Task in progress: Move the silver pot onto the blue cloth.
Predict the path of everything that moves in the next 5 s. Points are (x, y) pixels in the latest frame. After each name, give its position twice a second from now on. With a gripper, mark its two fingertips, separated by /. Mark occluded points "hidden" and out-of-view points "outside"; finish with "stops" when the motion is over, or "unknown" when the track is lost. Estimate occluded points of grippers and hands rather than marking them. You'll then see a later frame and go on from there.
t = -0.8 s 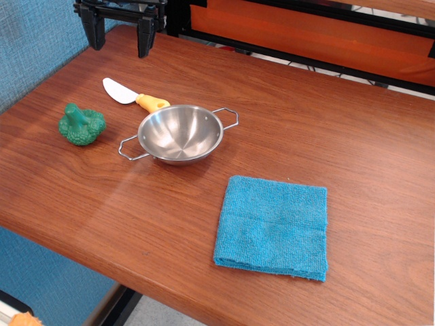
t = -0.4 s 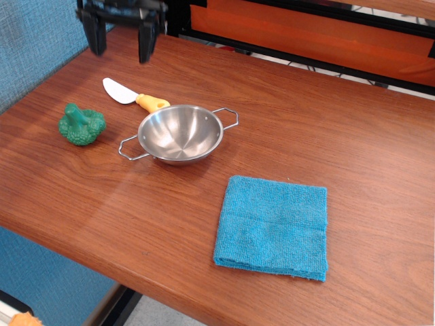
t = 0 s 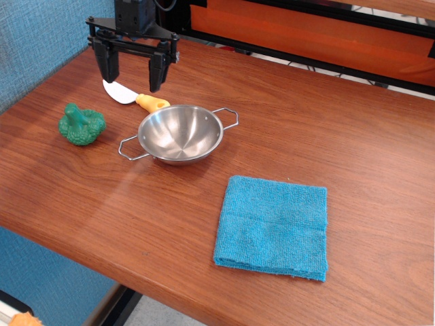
silver pot: (180, 134) (180, 134) (180, 134) (181, 133) (184, 128) (188, 123) (217, 146) (254, 176) (280, 204) (285, 223) (281, 221)
black robot gripper: (111, 82)/(154, 91) (124, 103)/(164, 115) (124, 118)/(162, 128) (131, 132)/(165, 140) (140, 130)/(161, 136) (148, 127)/(158, 133) (176, 148)/(183, 153) (208, 174)/(216, 179) (232, 198)/(240, 203) (237, 213)/(248, 222) (213, 196)/(244, 209)

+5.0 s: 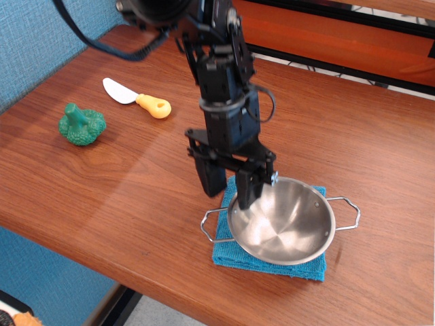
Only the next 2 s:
black robot gripper: (213, 196)/(244, 209) (192, 145)/(240, 169) (162, 117)/(212, 139) (104, 108)/(153, 125) (69, 103)/(118, 117)

